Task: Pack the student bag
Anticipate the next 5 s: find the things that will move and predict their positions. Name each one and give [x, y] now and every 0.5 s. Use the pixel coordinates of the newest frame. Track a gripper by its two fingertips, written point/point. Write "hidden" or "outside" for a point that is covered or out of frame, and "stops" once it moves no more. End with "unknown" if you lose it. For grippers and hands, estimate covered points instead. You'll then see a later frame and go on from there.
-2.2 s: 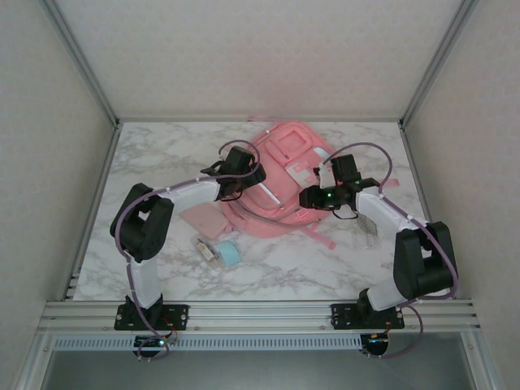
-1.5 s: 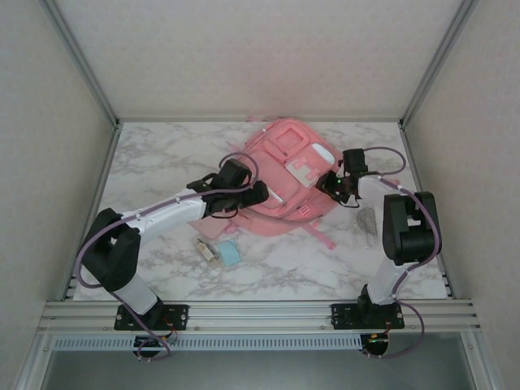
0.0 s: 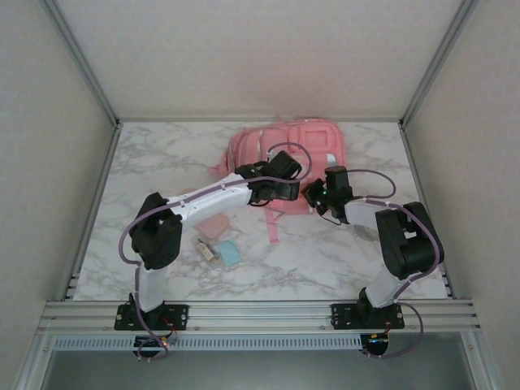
robot's left gripper: [265, 177]/[290, 179] [264, 185]/[284, 188] [265, 183]/[278, 185] [261, 181]/[269, 181] [259, 177]/[260, 177] [231, 169]/[231, 169] [250, 176]/[250, 176] [269, 168]/[270, 168] [285, 177]/[285, 177] [271, 178]/[271, 178] [236, 166]/[237, 166]
robot's right gripper: [305, 185]/[305, 185] [304, 185]/[304, 185] [302, 184]/[302, 184] [299, 184]/[299, 185] [298, 184]/[298, 184] [303, 185]/[303, 185] [325, 159]/[325, 159] [316, 154]/[322, 166] [295, 172]/[297, 182] [295, 177]/[296, 177] [305, 177]/[305, 178]

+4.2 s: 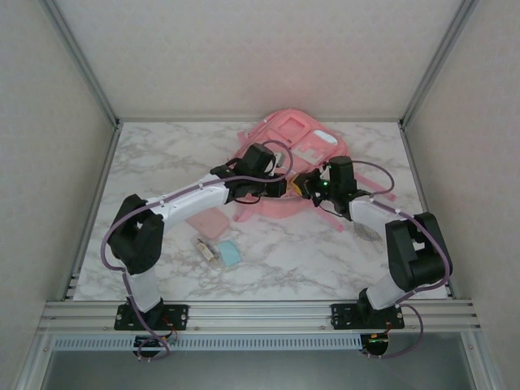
robot's left gripper: [284, 179]/[285, 179] [247, 172]/[247, 172] [242, 168]/[242, 168] [273, 175]/[273, 175] [287, 173]/[288, 173] [283, 182]/[284, 182] [257, 178]/[257, 178] [243, 162]/[243, 162] [209, 154]/[231, 147] [186, 178]/[213, 164] [179, 208]/[202, 190]
robot's right gripper: [294, 175]/[294, 176] [301, 178]/[302, 179] [312, 175]/[313, 176] [328, 159]/[336, 168] [316, 174]/[324, 189] [305, 176]/[306, 179] [306, 176]/[307, 177] [303, 177]/[303, 178] [291, 177]/[292, 178] [280, 171]/[301, 184] [303, 162]/[328, 175]

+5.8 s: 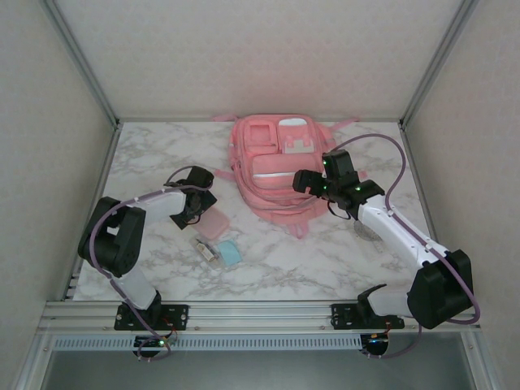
flat pink pencil case: [200, 214] [206, 206] [215, 187] [221, 188] [266, 169] [338, 167] [347, 170] [339, 172] [324, 173] [285, 171] [273, 163]
robot's left gripper: [182, 213]/[201, 196] [186, 203]/[203, 185] [198, 185]/[210, 163] [205, 184]/[218, 161] [198, 153]/[224, 139] [257, 157]/[280, 167] [273, 170]/[289, 187] [282, 178]/[282, 178] [279, 147]/[279, 147] [283, 145]/[284, 145] [279, 142]/[279, 142]
robot's right gripper: [302, 168]/[327, 180] [274, 172]/[297, 180] [231, 190]/[251, 193] [228, 186]/[233, 188] [271, 172]/[276, 175] [348, 168]/[353, 174] [364, 175]/[369, 182] [358, 179]/[364, 185] [329, 177]/[333, 182] [289, 165]/[292, 171] [282, 152]/[290, 166]

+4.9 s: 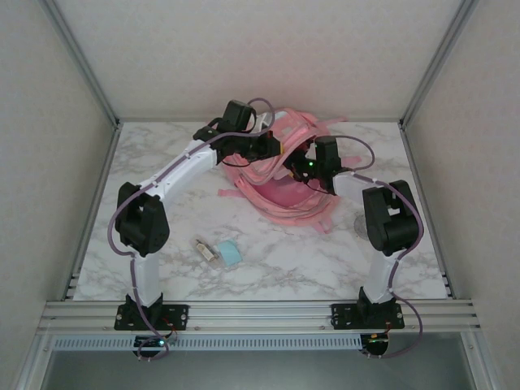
clear plastic ruler set pouch: [367, 231] [367, 231] [367, 231] [367, 231] [351, 227] [351, 228] [353, 231] [353, 225] [351, 222] [356, 201] [324, 175]
robot's right gripper: [281, 151]/[285, 160] [305, 156]/[326, 171] [371, 203]/[392, 224] [366, 211]/[381, 235] [350, 215]/[366, 239] [349, 223]/[365, 242] [353, 228]/[363, 239] [352, 224]/[355, 228] [350, 222]/[352, 223] [360, 210]/[360, 210] [323, 177]/[324, 177]

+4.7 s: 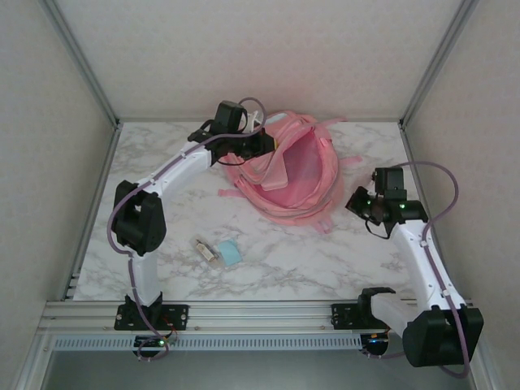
pink backpack: [285, 168] [285, 168] [285, 168] [285, 168] [284, 167] [284, 167] [285, 167] [279, 164] [274, 163] stops
clear plastic ruler set pouch: [360, 188] [301, 167] [284, 160] [277, 164] hidden hidden hidden hidden hidden hidden hidden
robot's left gripper: [275, 139]/[275, 139] [275, 135]/[275, 135] [277, 136]/[278, 136] [278, 134]/[278, 134] [264, 148]/[281, 139] [222, 154]/[240, 143] [237, 152]/[243, 148] [231, 159]/[232, 158] [230, 166]/[230, 166] stops
robot's right gripper: [356, 194]/[356, 194] [306, 167]/[306, 168] [280, 153]/[280, 153] [291, 149]/[301, 162] [325, 166]/[344, 181] [325, 190]/[343, 206] [314, 191]/[330, 209] [316, 180]/[329, 194] [320, 167]/[338, 181] [278, 184]/[294, 194] [244, 186]/[255, 194]

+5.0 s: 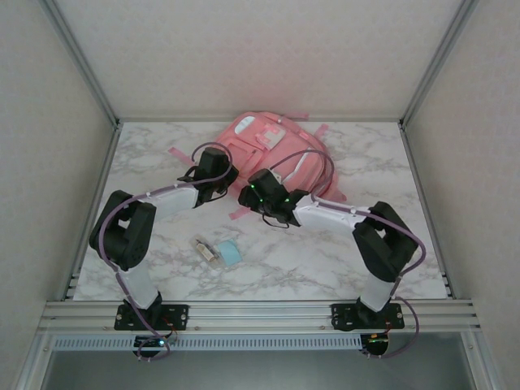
robot's left gripper: [231, 165]/[231, 165] [230, 165]/[231, 164] [231, 164]/[231, 164] [226, 162]/[227, 161] [227, 159]/[227, 158] [230, 162]/[230, 162] [231, 163]/[231, 162] [228, 162]/[228, 162] [227, 159]/[227, 159] [229, 149]/[234, 144] [236, 184]/[249, 168]
robot's right gripper: [244, 186]/[255, 194] [246, 185]/[251, 190] [249, 188]/[249, 188] [265, 199]/[265, 200] [277, 206]/[283, 207] [246, 191]/[255, 196] [246, 187]/[254, 192] [250, 189]/[251, 189] [261, 196]/[262, 197] [281, 201]/[283, 201] [273, 203]/[274, 203]

